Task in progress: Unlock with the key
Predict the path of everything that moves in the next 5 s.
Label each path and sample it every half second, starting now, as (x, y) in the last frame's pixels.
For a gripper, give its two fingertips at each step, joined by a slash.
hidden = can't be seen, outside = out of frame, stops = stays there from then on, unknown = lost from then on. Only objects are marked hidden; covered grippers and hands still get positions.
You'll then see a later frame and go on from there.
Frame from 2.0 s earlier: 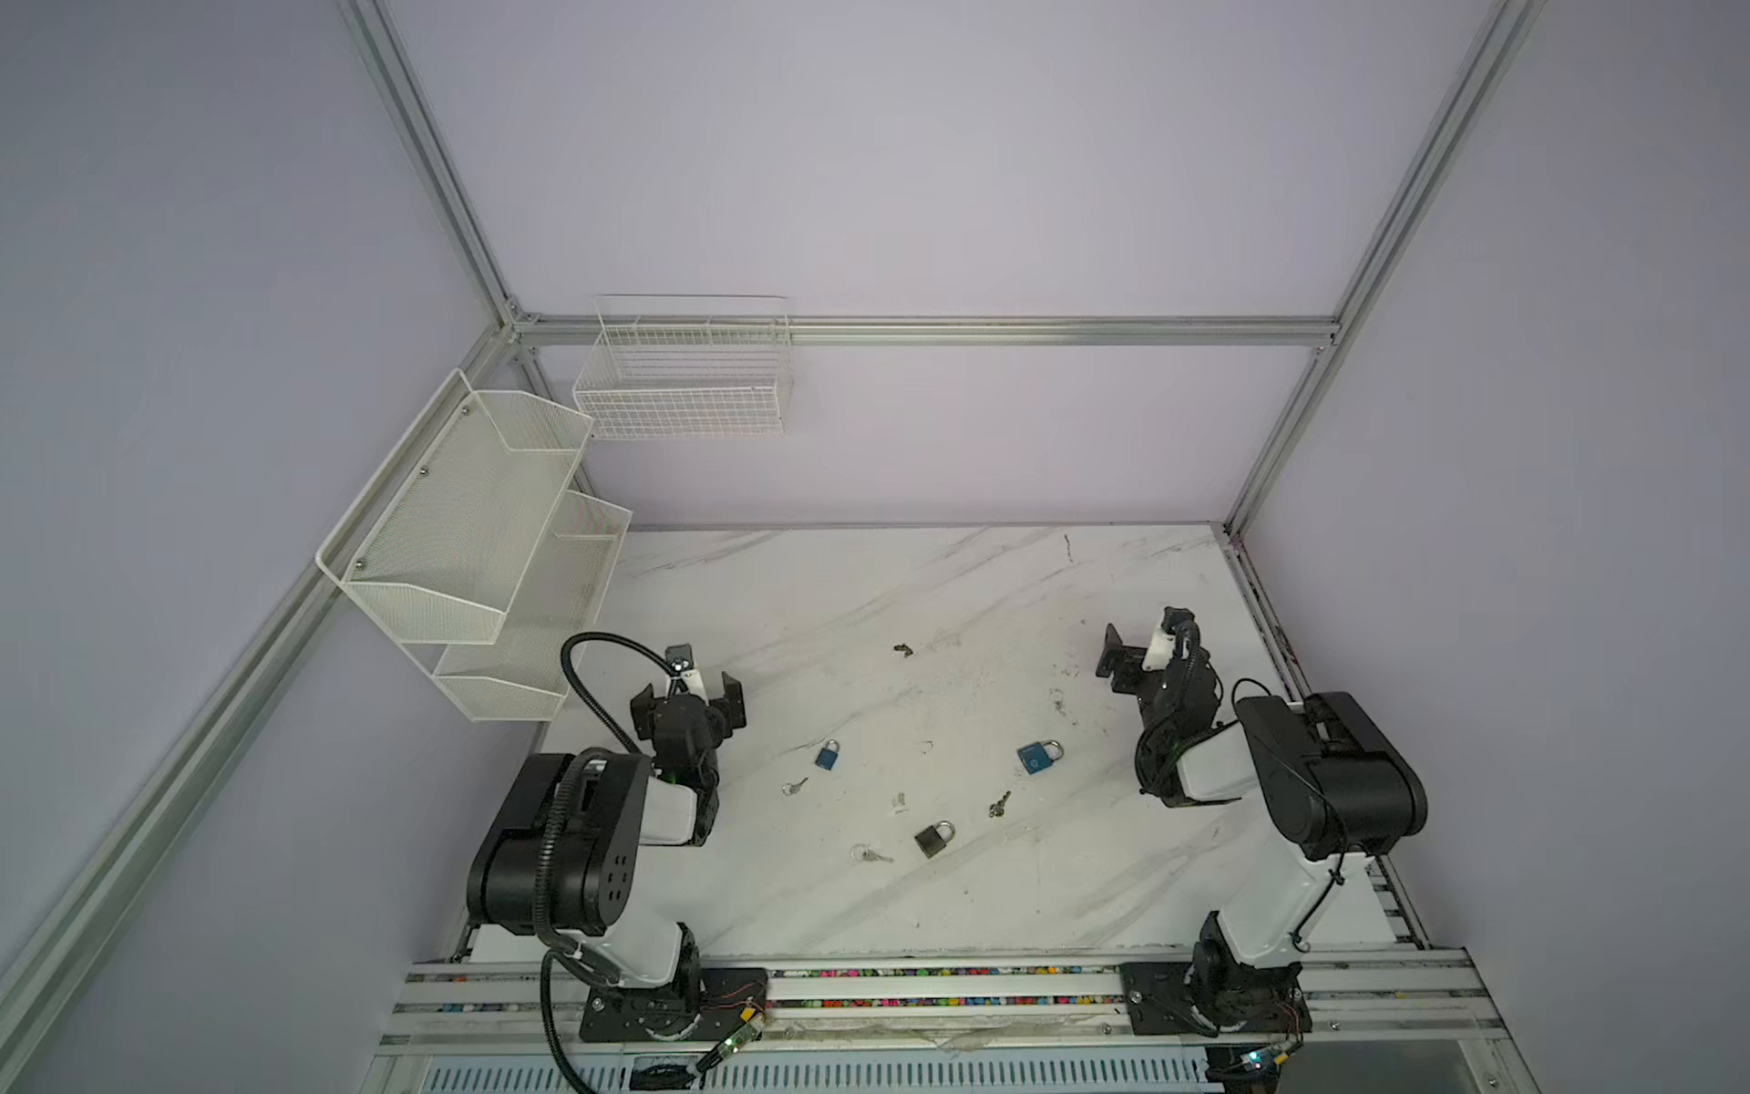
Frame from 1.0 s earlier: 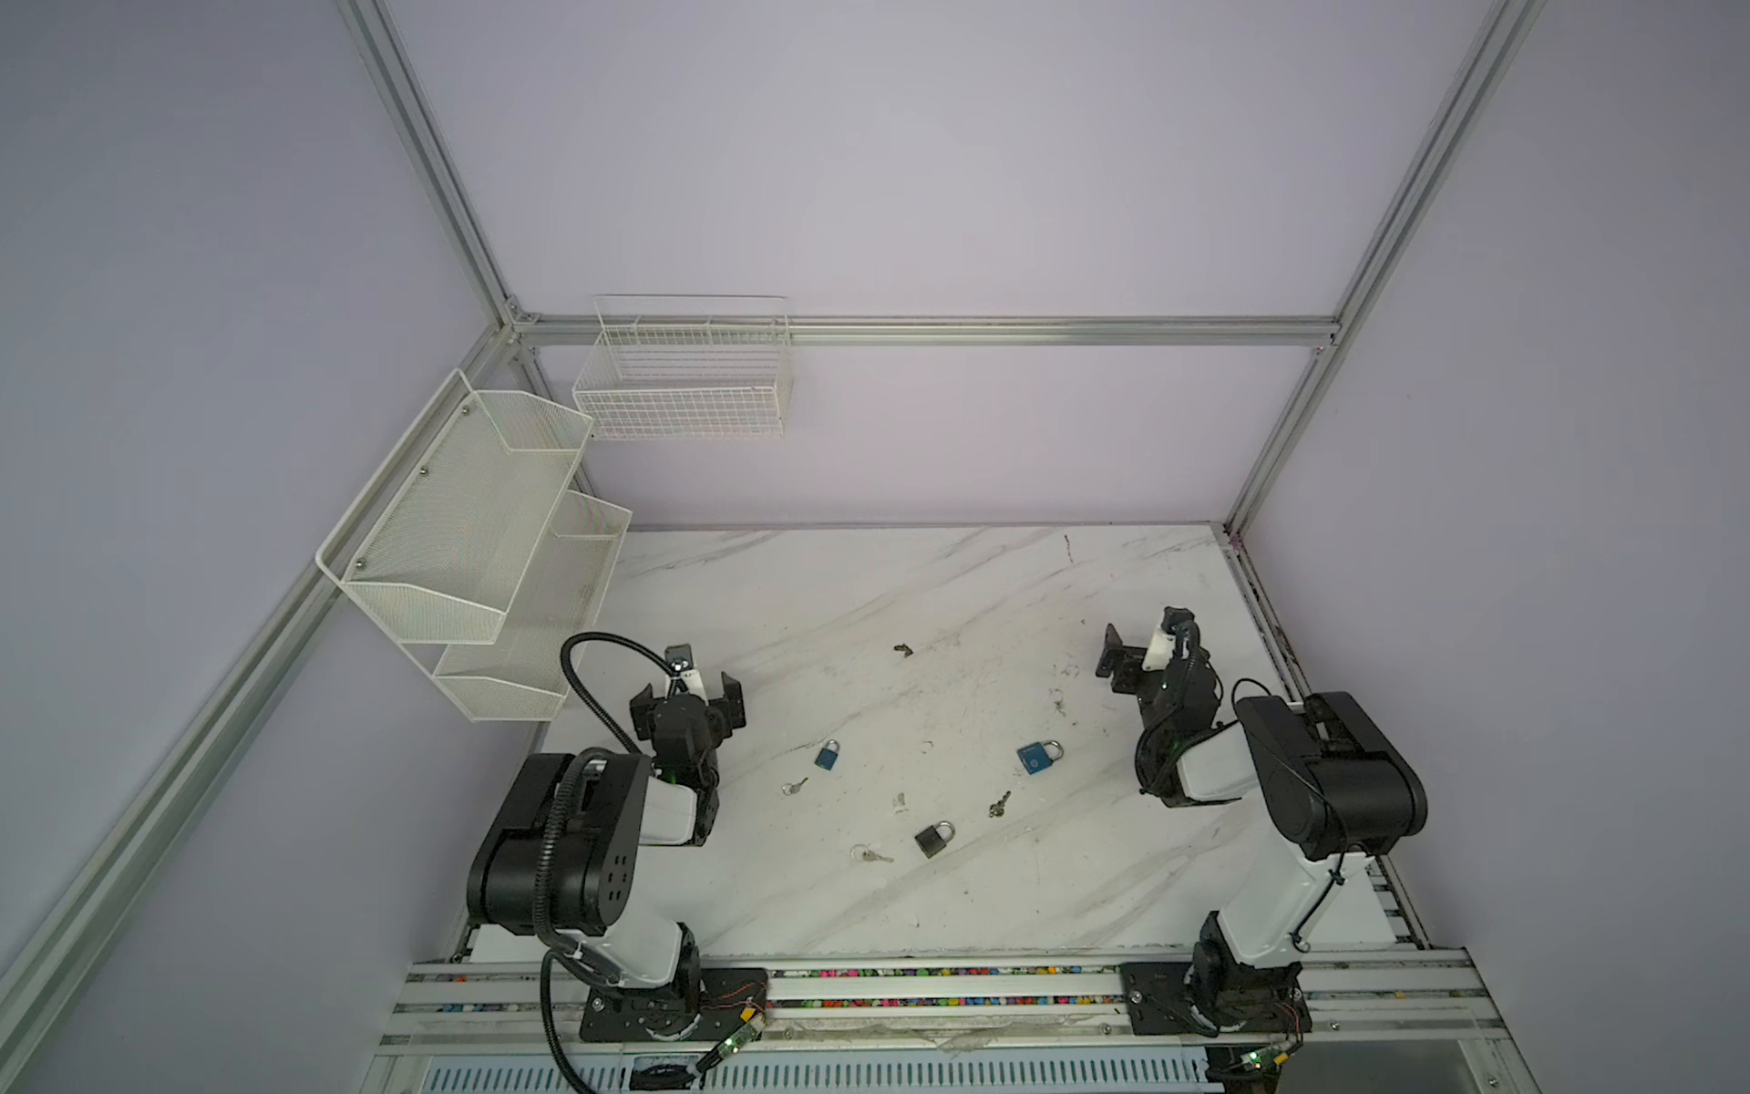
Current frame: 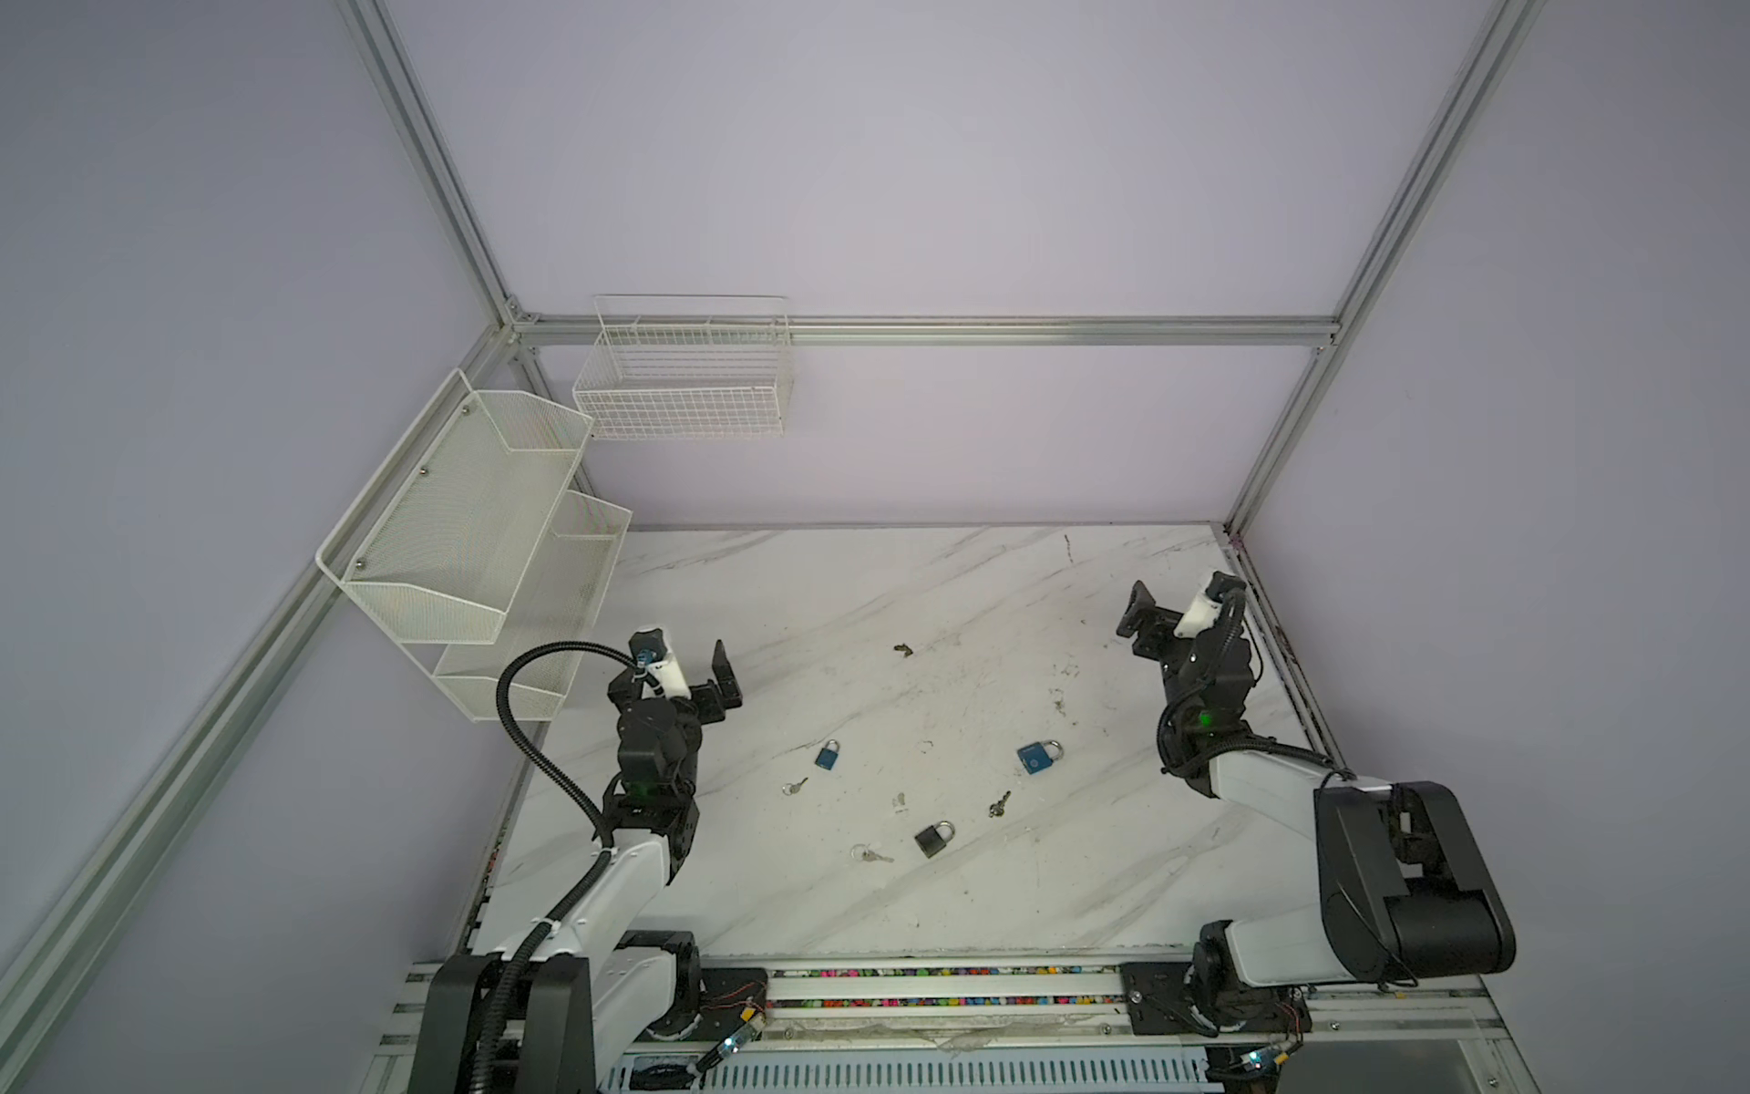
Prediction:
robot's left gripper: (645, 657)/(720, 645) (661, 692)/(720, 657) (726, 705)/(782, 680) (814, 719)/(874, 711) (836, 731)/(897, 725) (835, 734)/(896, 726) (838, 741)/(899, 734) (839, 743)/(901, 735) (842, 739)/(903, 731) (843, 740)/(903, 729) (821, 722)/(878, 701)
robot's right gripper: (1139, 584)/(1204, 602) (1117, 595)/(1167, 627) (1071, 621)/(1125, 649) (1013, 681)/(1075, 701) (988, 737)/(1044, 752) (978, 803)/(1014, 811) (990, 813)/(1009, 818) (992, 815)/(1004, 817) (994, 815)/(1001, 816) (995, 808)/(999, 808) (964, 748)/(967, 746)

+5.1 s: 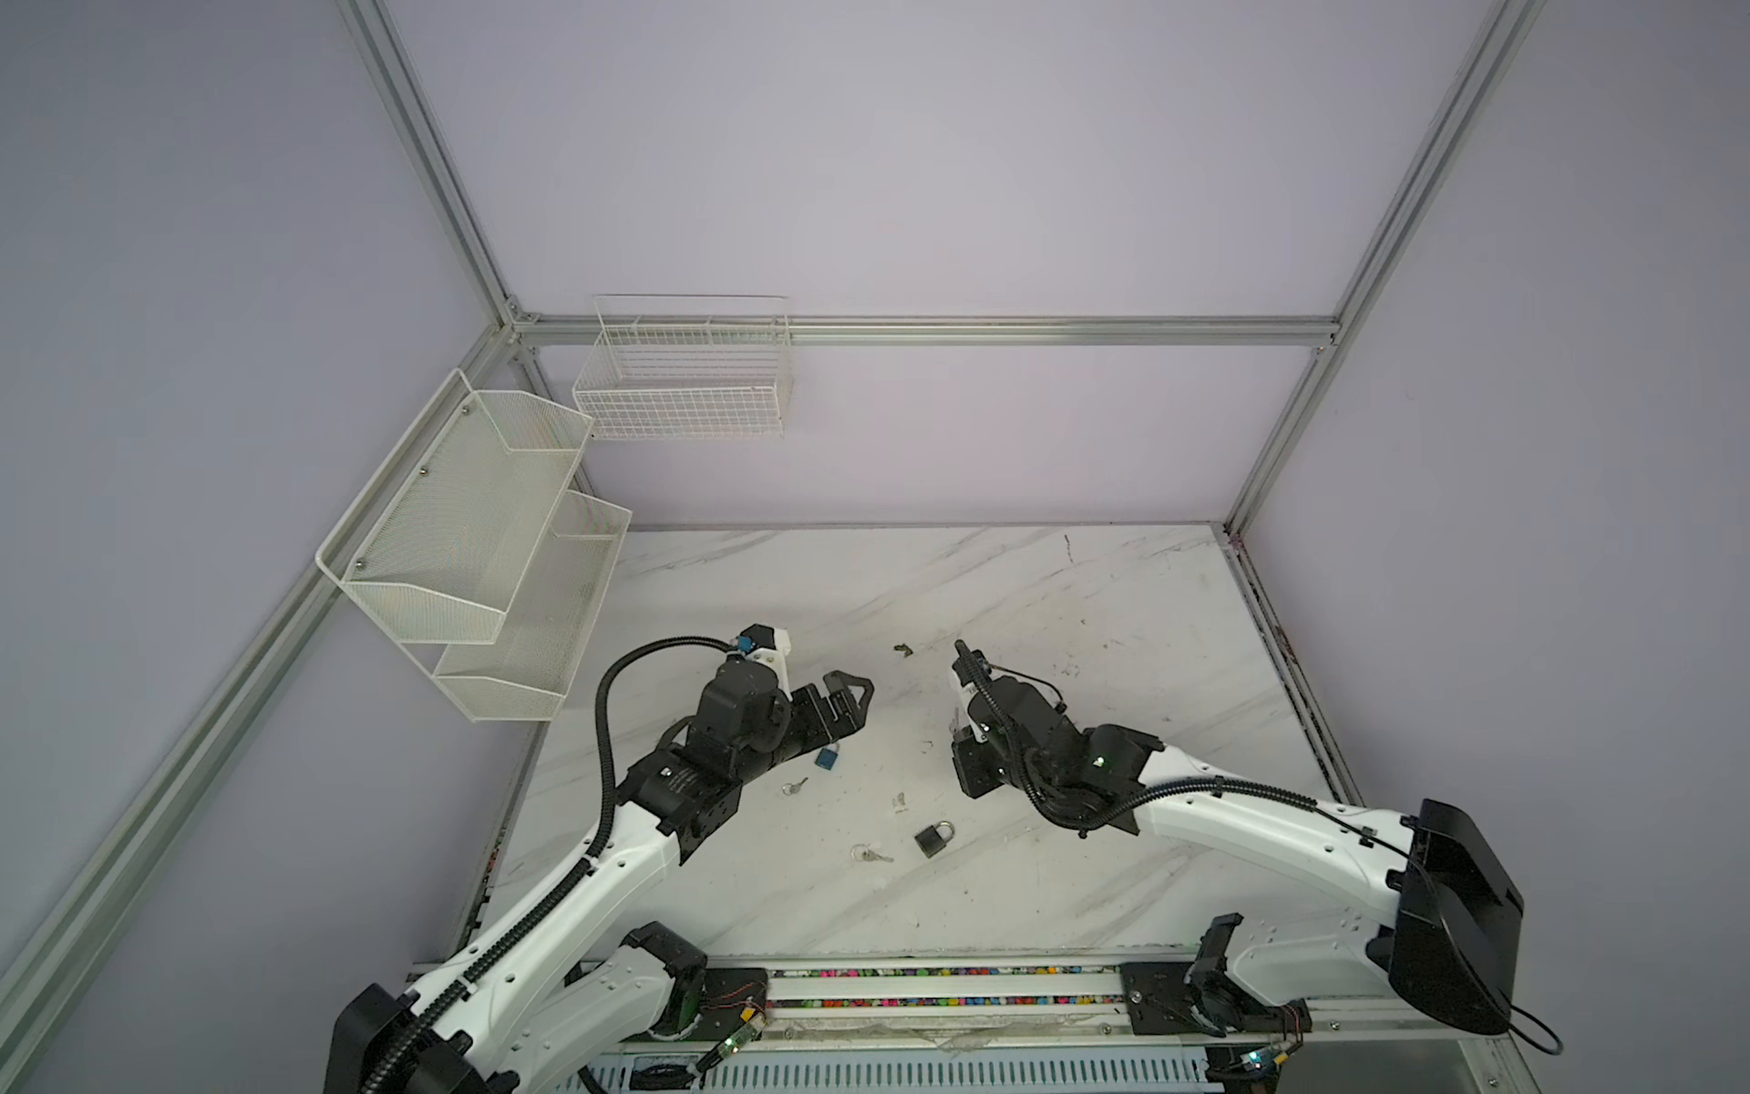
black-headed key: hidden hidden (915, 685) (913, 681) (911, 681) (915, 657) (915, 609) (926, 587) (950, 595) stops
robot's left gripper: (817, 711)/(872, 687) (864, 695)/(899, 675) (902, 668)/(924, 656) (921, 669)/(931, 664) (924, 673)/(926, 672) (919, 646)/(921, 645) (909, 590)/(911, 590) (930, 565)/(932, 566) (953, 576)/(955, 577) stops
robot's right gripper: (957, 739)/(959, 738) (926, 712)/(928, 709) (922, 712)/(924, 709) (922, 710)/(924, 707) (922, 707)/(924, 704) (918, 708)/(943, 679) (949, 667)/(981, 644) (965, 625)/(970, 625) (970, 603)/(966, 601) (953, 609)/(950, 608) (952, 608)/(951, 607)

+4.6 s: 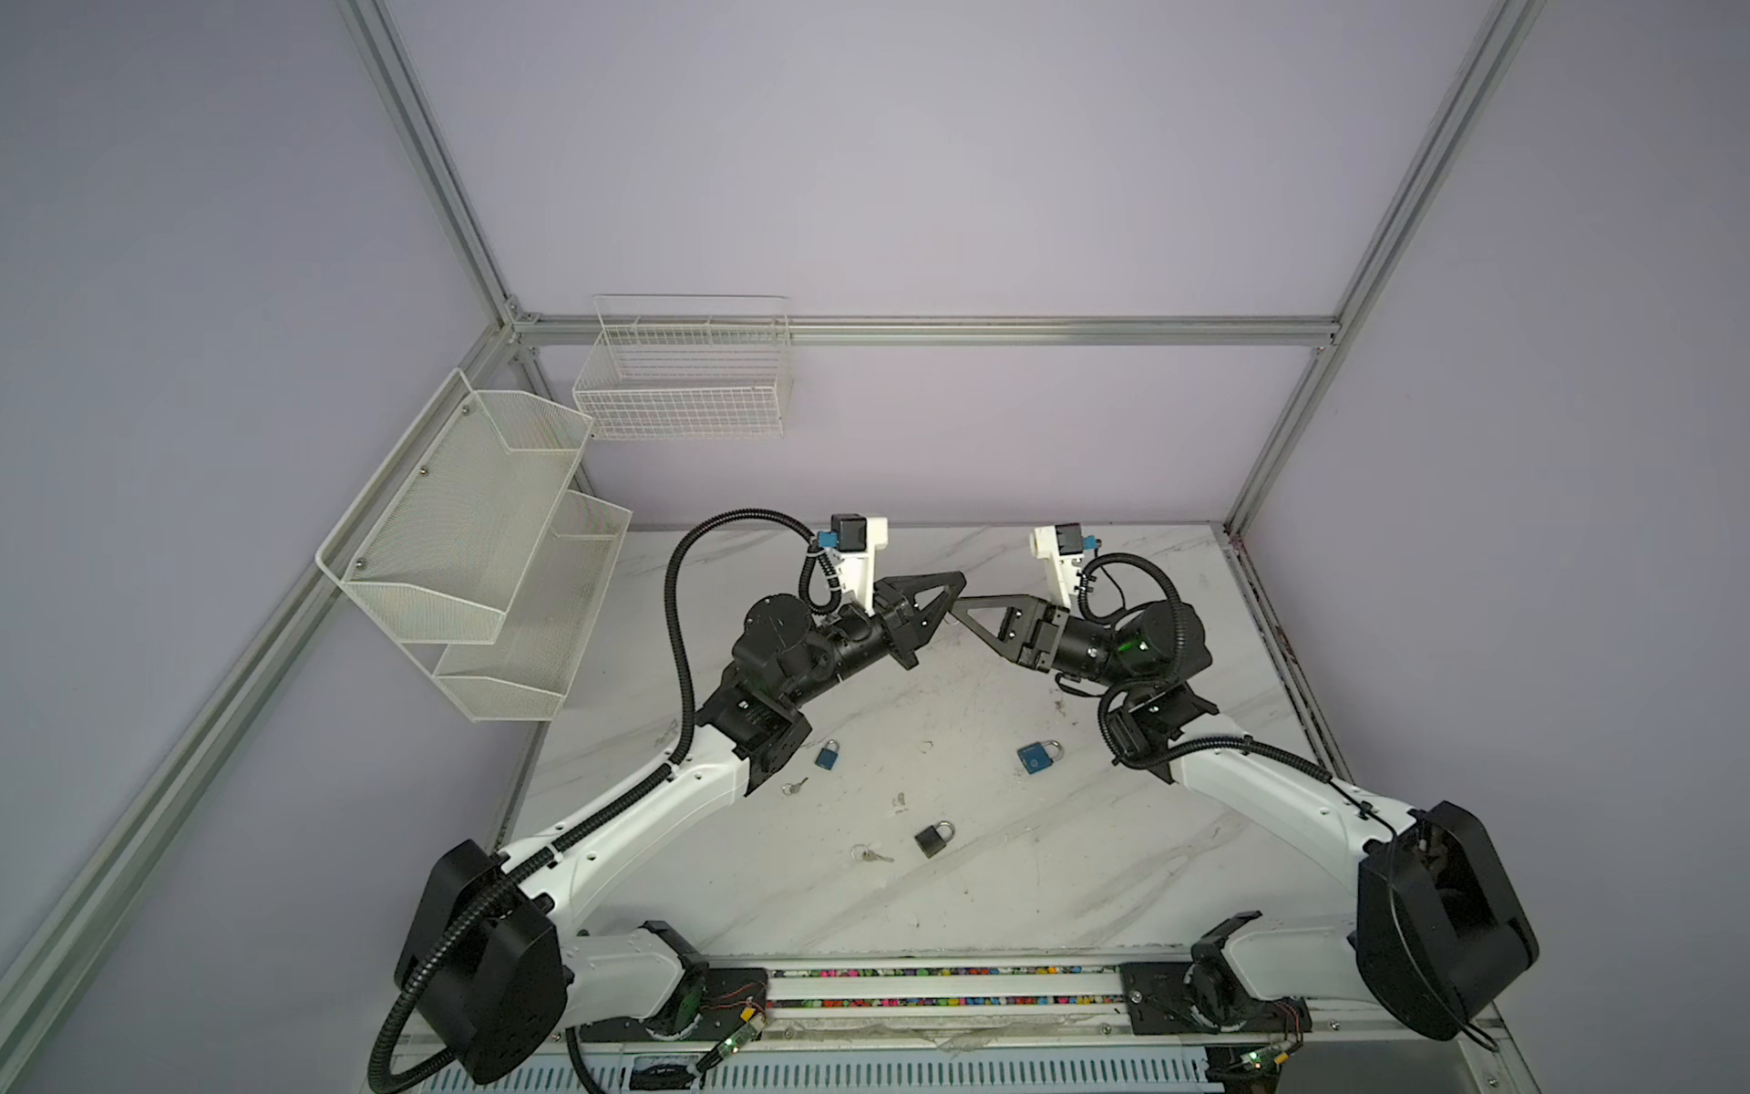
black-headed key: (957, 599) (956, 598) (955, 596) (989, 595) (1058, 615) (1110, 652) stops
robot's left gripper: (962, 578)/(963, 579) (962, 577)/(963, 578) (962, 575)/(963, 576) (938, 575)/(966, 585) (928, 637)/(966, 643) (1007, 722)/(1048, 745) (1026, 726)/(1064, 754) (1021, 741)/(1057, 764) (1029, 755)/(1060, 774) stops
robot's right gripper: (953, 609)/(950, 607) (952, 608)/(951, 607) (949, 609)/(949, 609) (968, 611)/(968, 611) (1073, 621)/(1074, 622) (1114, 664)/(1117, 666) stops

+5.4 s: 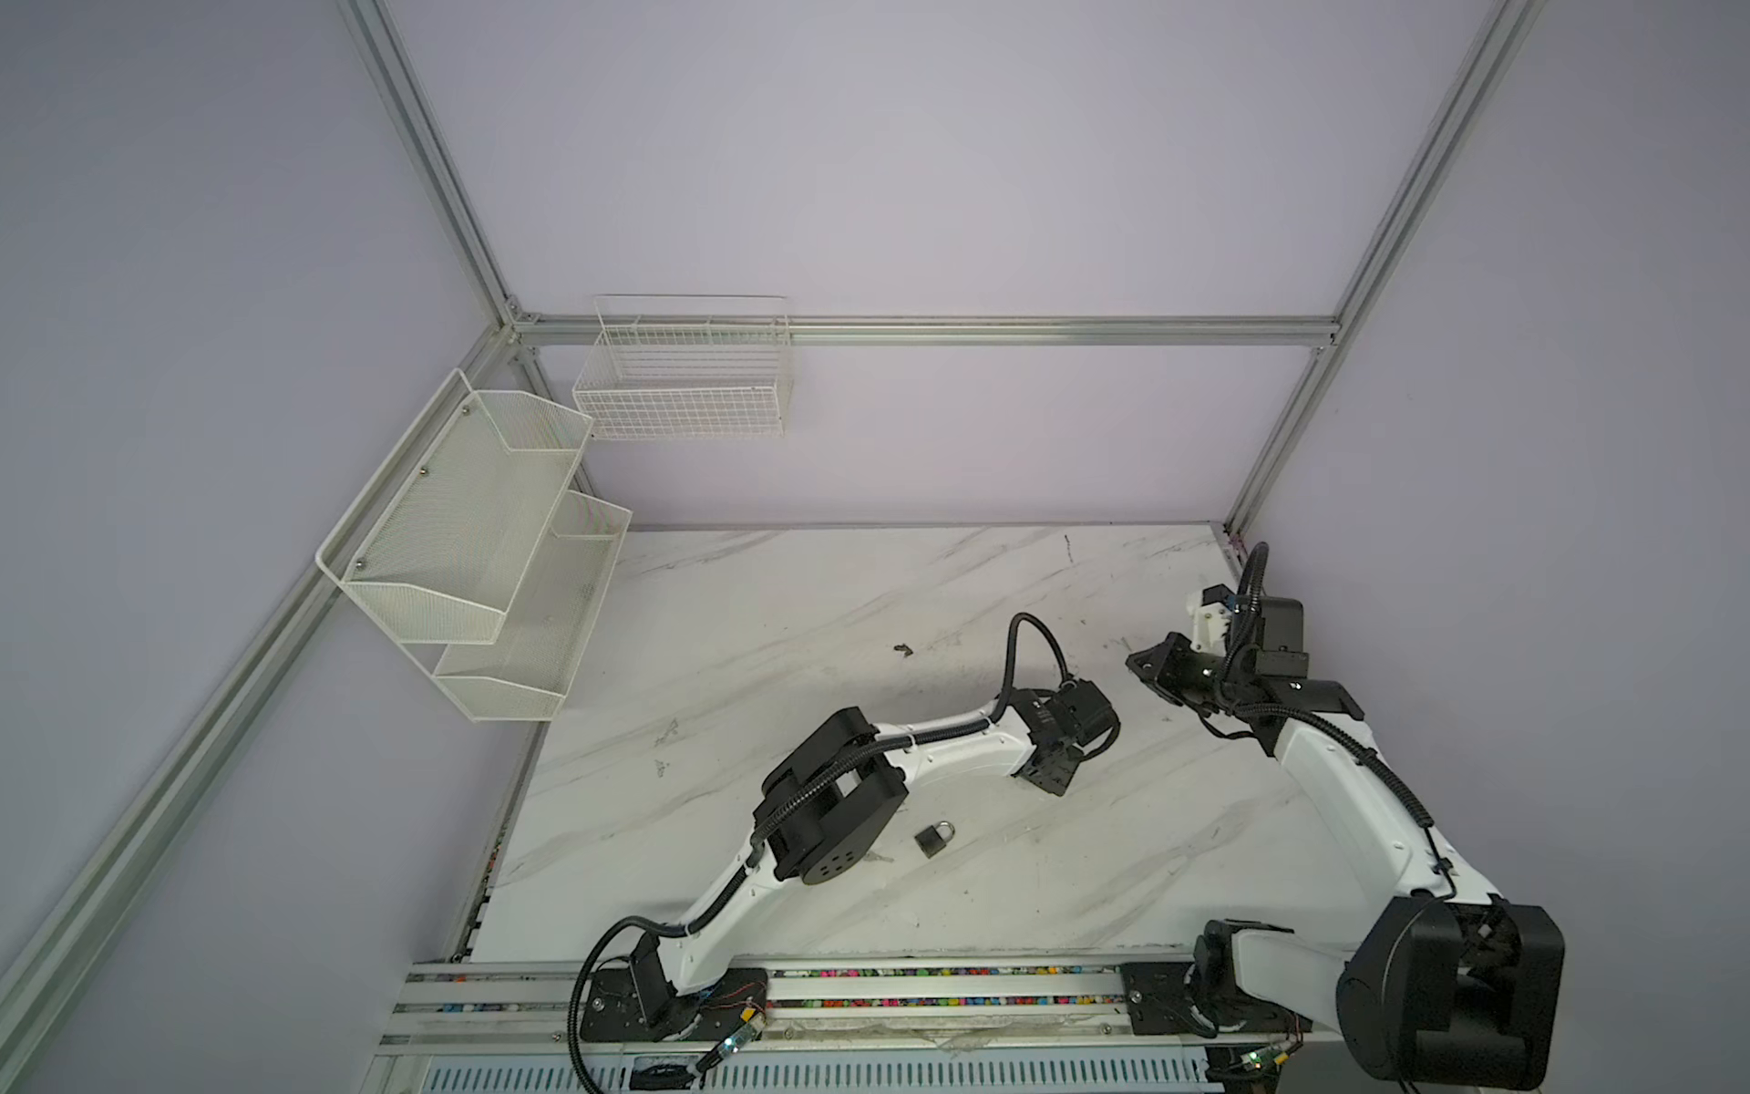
black-headed key: (1124, 651) (1116, 624) (1012, 651) (946, 670) (935, 667) (927, 670) (922, 673) (919, 671) stops
robot's left gripper: (1026, 754)/(1048, 767) (990, 681)/(1015, 681) (932, 641)/(952, 627) (914, 653)/(930, 634) (905, 655)/(920, 636) (898, 650)/(913, 630) stops
robot's right gripper: (1130, 660)/(1133, 662) (1116, 632)/(1119, 633) (1017, 663)/(1021, 663) (949, 680)/(953, 681) (937, 681)/(941, 682) (928, 683)/(931, 684) (926, 685)/(930, 685) (924, 680)/(927, 680) stops

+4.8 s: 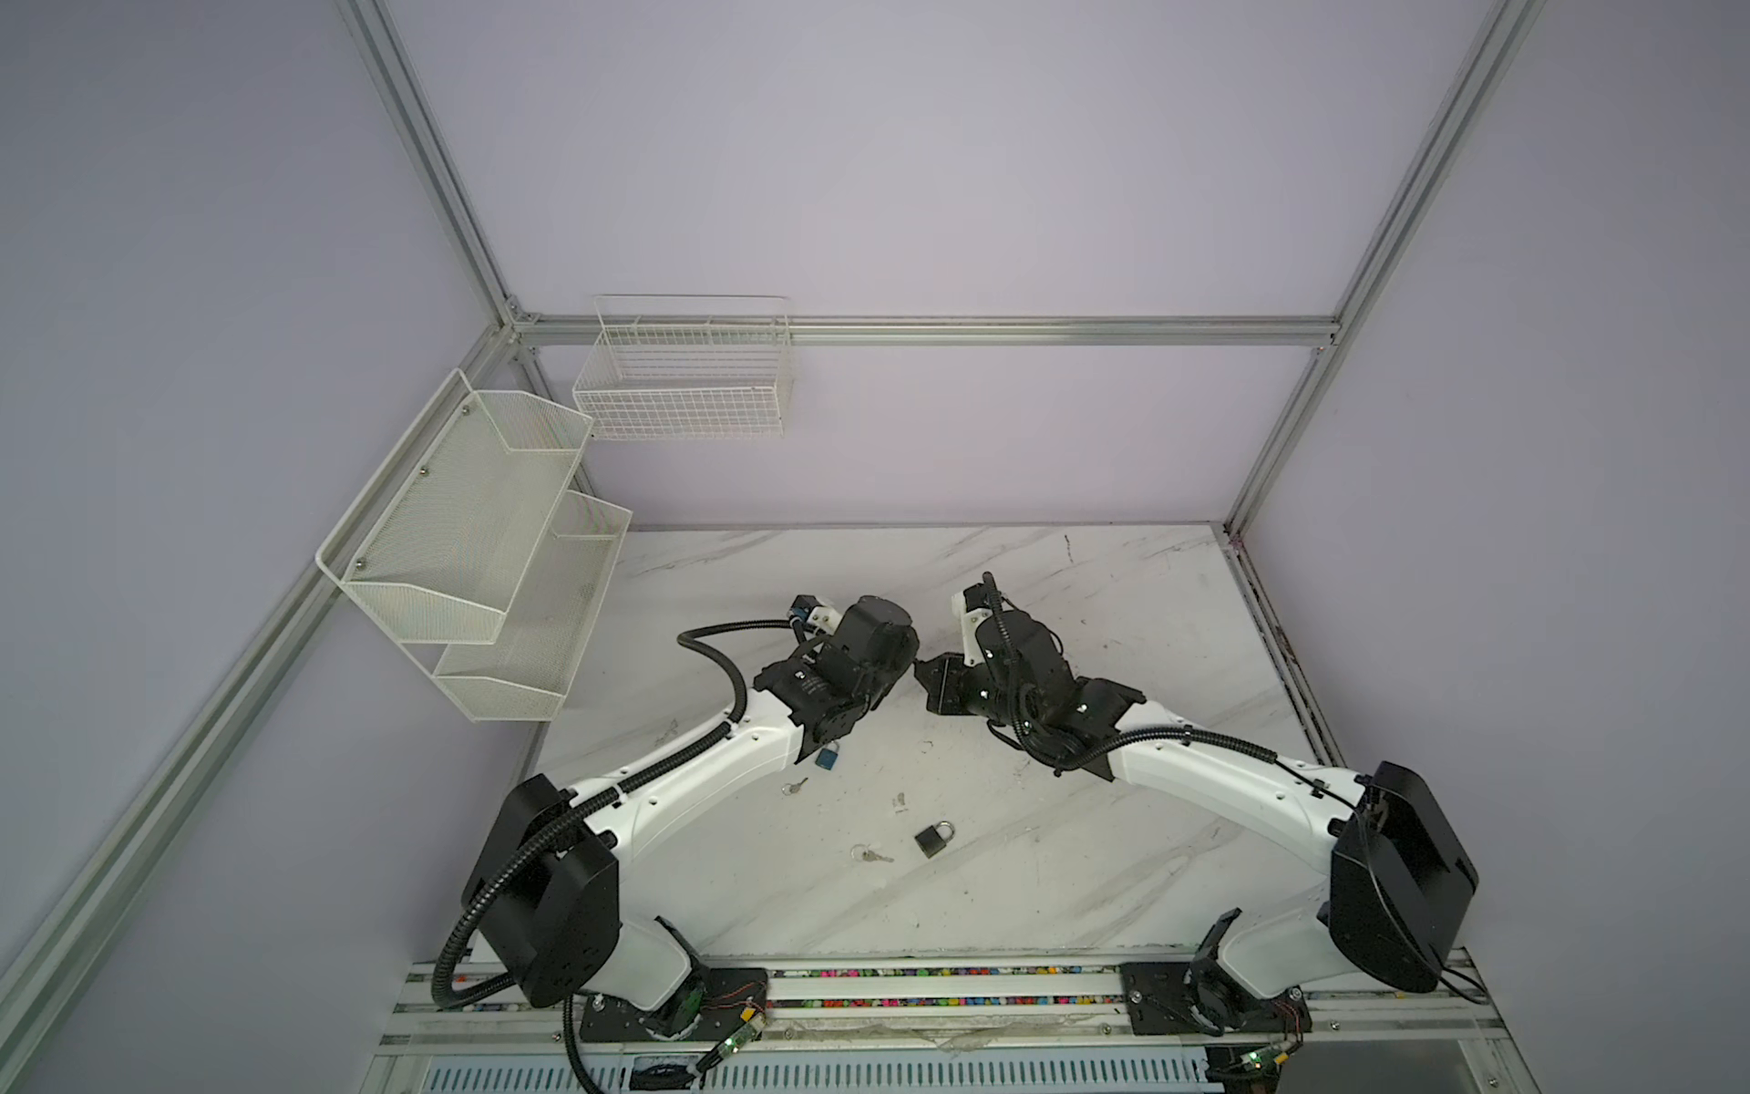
robot's left gripper: (890, 649)/(904, 629) (895, 652)/(909, 632) (888, 647)/(901, 626) (878, 640)/(890, 619) (876, 645)/(888, 624) (875, 645)/(887, 625) (879, 633)/(889, 613) (863, 648)/(877, 630) (843, 640)/(865, 631) (870, 630)/(892, 641) (881, 642)/(902, 657)
robot's right gripper: (916, 671)/(920, 671) (916, 659)/(920, 658) (902, 656)/(906, 656) (891, 646)/(894, 646) (890, 647)/(893, 648) (893, 652)/(895, 653) (896, 640)/(897, 642) (912, 636)/(925, 645) (943, 630)/(972, 636) (939, 611)/(980, 599) (920, 617)/(964, 598)

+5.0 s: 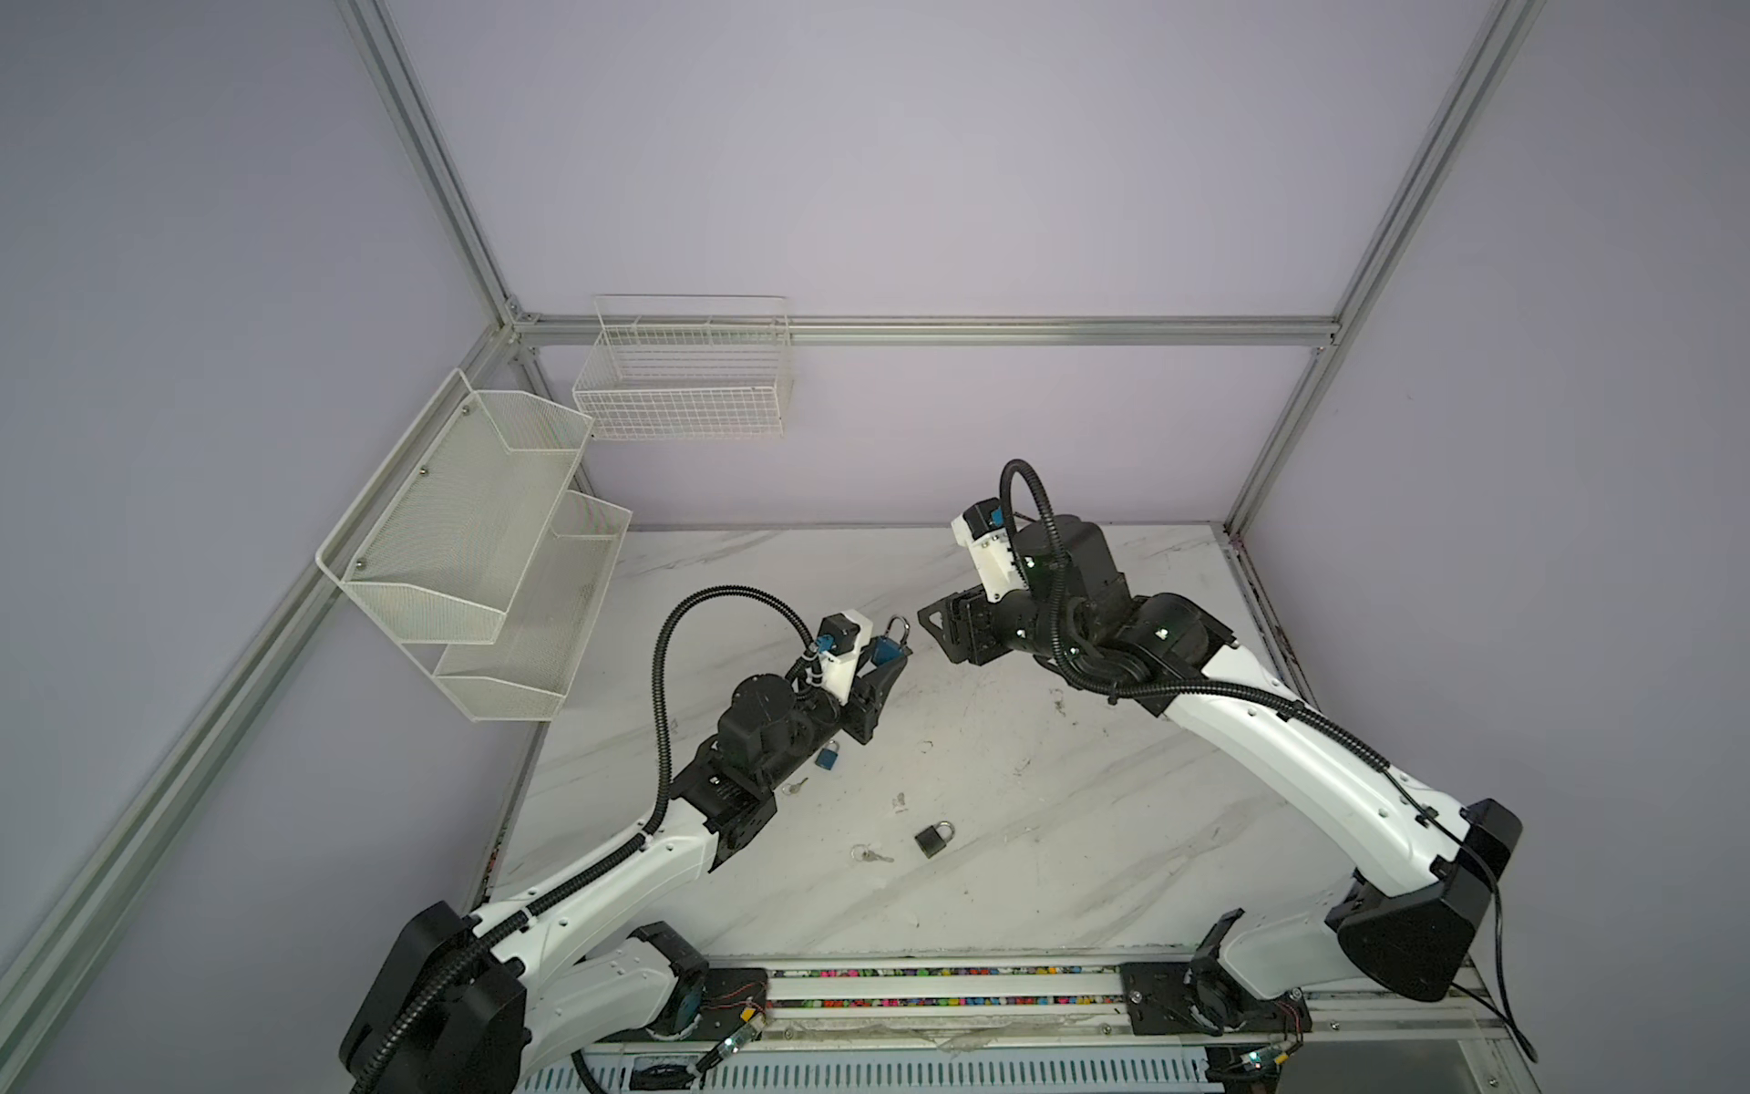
robot's left gripper: (881, 642)/(902, 657) (881, 637)/(903, 653) (884, 639)/(905, 657) (882, 643)/(903, 662) (884, 643)/(905, 662) (886, 639)/(907, 658) (889, 642)/(910, 661) (889, 633)/(910, 652) (879, 643)/(902, 653) (878, 656)/(901, 653) (866, 700)/(888, 696)
robot's right gripper: (920, 617)/(964, 598) (885, 610)/(932, 589) (895, 607)/(946, 586) (898, 617)/(950, 596) (920, 616)/(971, 600) (933, 614)/(985, 596) (925, 616)/(975, 597) (933, 639)/(981, 618) (970, 627)/(1029, 612) (974, 670)/(1029, 671) (969, 680)/(1018, 686)

